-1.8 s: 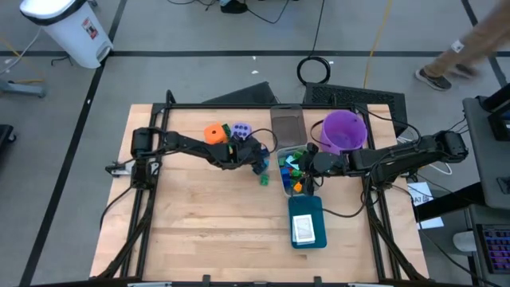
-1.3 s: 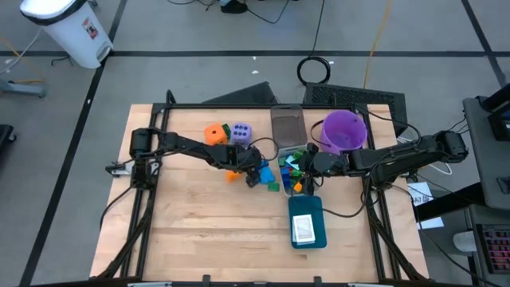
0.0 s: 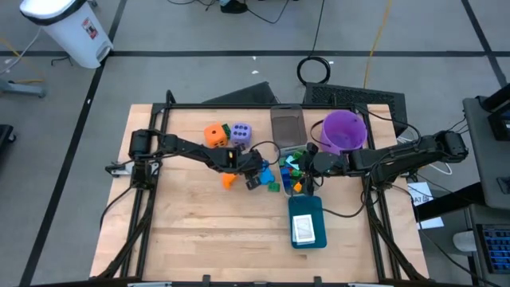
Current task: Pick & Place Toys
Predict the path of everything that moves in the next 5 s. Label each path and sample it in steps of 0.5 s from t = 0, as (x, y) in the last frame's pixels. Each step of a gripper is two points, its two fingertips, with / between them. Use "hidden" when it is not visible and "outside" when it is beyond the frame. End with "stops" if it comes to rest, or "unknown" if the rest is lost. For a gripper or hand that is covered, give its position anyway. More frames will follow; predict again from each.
dark blue block: (262, 167) (267, 173) (272, 177) (274, 176) (277, 175) (285, 168) (292, 162) stops
robot's left gripper: (255, 165)/(257, 169) (256, 166)/(258, 171) (266, 176)/(267, 180) (266, 175)/(267, 181) (266, 174)/(268, 183) (265, 173)/(268, 184) (265, 173)/(268, 184) (266, 173)/(269, 184) (266, 170)/(269, 181) (271, 175)/(273, 186) (268, 177)/(270, 187)
robot's right gripper: (288, 176)/(290, 164) (288, 176)/(290, 164) (277, 183)/(277, 170) (271, 183)/(271, 173) (273, 180)/(273, 177) (288, 166)/(289, 163) (291, 162)/(293, 157) (287, 163)/(291, 153) stops

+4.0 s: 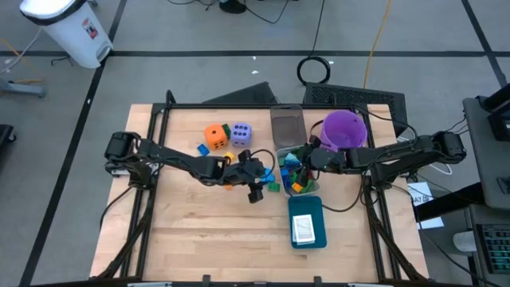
green block: (273, 187) (274, 187) (274, 187) (274, 188) (274, 188) (274, 188) (274, 188) (268, 187) hidden hidden (258, 198)
light blue rounded toy: (266, 175) hidden hidden hidden hidden (249, 174) (249, 174) (249, 174) hidden (249, 174) (249, 174)
robot's left gripper: (266, 170)/(269, 181) (271, 175)/(273, 186) (268, 177)/(270, 187) (261, 180)/(262, 191) (265, 178)/(266, 190) (273, 187)/(273, 198) (274, 191)/(273, 202) (266, 191)/(265, 202) (259, 187)/(258, 198) (259, 182)/(259, 193) (260, 191)/(260, 202)

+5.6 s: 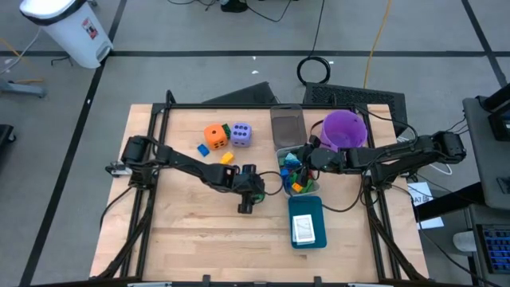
green block: (257, 197) (256, 198) (256, 199) (259, 191) (266, 185) (271, 181) (276, 177) (281, 174) (284, 168) (285, 163) (284, 163)
robot's left gripper: (260, 186)/(260, 197) (259, 190)/(258, 201) (258, 189)/(257, 200) (259, 190)/(259, 195) (266, 182)/(267, 188) (267, 182)/(267, 187) (267, 182)/(268, 188) (269, 179)/(270, 189) (267, 179)/(268, 189) (254, 173)/(258, 184) (232, 169)/(239, 183)
robot's right gripper: (287, 163)/(290, 153) (287, 163)/(290, 153) (287, 163)/(290, 153) (287, 163)/(290, 153) (274, 183)/(274, 172) (267, 191)/(266, 180) (268, 184)/(268, 182) (280, 180)/(280, 177) (285, 164)/(286, 161) (283, 164)/(287, 153) (283, 164)/(288, 153)

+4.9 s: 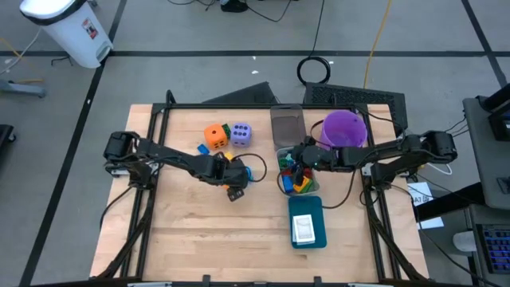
orange rounded toy: (228, 182) (226, 179) (236, 182) (247, 185) (257, 188) (259, 192) (259, 192) (260, 190) (263, 189) (266, 187) (267, 185)
robot's left gripper: (231, 169)/(239, 183) (224, 170)/(232, 182) (226, 175)/(231, 183) (234, 177)/(238, 186) (256, 182)/(258, 193) (259, 184)/(261, 195) (258, 183)/(260, 194) (259, 183)/(261, 195) stops
robot's right gripper: (283, 164)/(288, 153) (283, 164)/(288, 153) (283, 164)/(287, 153) (279, 168)/(282, 156) (273, 182)/(274, 169) (261, 196)/(260, 183) (259, 195)/(257, 189) (259, 192)/(259, 191) (268, 189)/(268, 188) (273, 188)/(273, 188) (272, 188)/(272, 187)

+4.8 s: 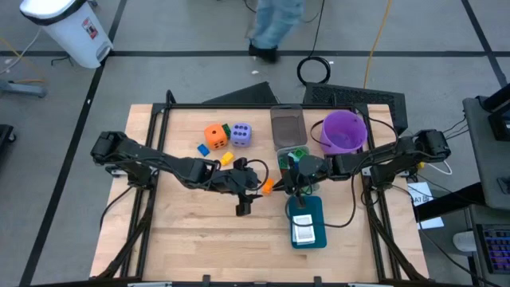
robot's left gripper: (262, 183)/(263, 196) (268, 187)/(271, 198) (264, 177)/(270, 190) (266, 182)/(269, 189) (267, 182)/(268, 184) (273, 174)/(278, 187) (277, 173)/(280, 185) (277, 178)/(279, 183) (270, 179)/(271, 185) (268, 184)/(269, 190) (270, 187)/(270, 193)
robot's right gripper: (273, 188)/(272, 188) (271, 178)/(271, 177) (272, 178)/(272, 177) (272, 178)/(272, 177) (272, 178)/(272, 177) (272, 178)/(272, 177) (274, 179)/(274, 178) (274, 179)/(274, 178) (273, 178)/(273, 177) (272, 189)/(271, 177) (266, 181)/(267, 167)

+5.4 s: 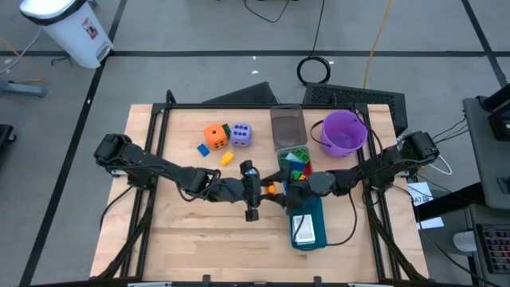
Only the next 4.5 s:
orange rounded toy: (269, 189) (271, 191) (272, 190) (272, 190) (271, 187) (274, 179) (276, 170) (284, 158) (289, 156) (290, 158)
robot's left gripper: (273, 186)/(274, 193) (275, 188)/(276, 196) (275, 186)/(276, 197) (275, 184)/(277, 199) (273, 184)/(275, 198) (272, 182)/(275, 196) (273, 167)/(277, 180) (271, 154)/(276, 166) (252, 146)/(257, 158) (225, 138)/(230, 147)
robot's right gripper: (263, 196)/(262, 181) (263, 198)/(262, 186) (263, 197)/(262, 185) (263, 195)/(262, 183) (263, 195)/(262, 183) (263, 193)/(263, 182) (268, 171)/(271, 161) (280, 152)/(285, 143) (284, 161)/(288, 150) (284, 164)/(288, 153)

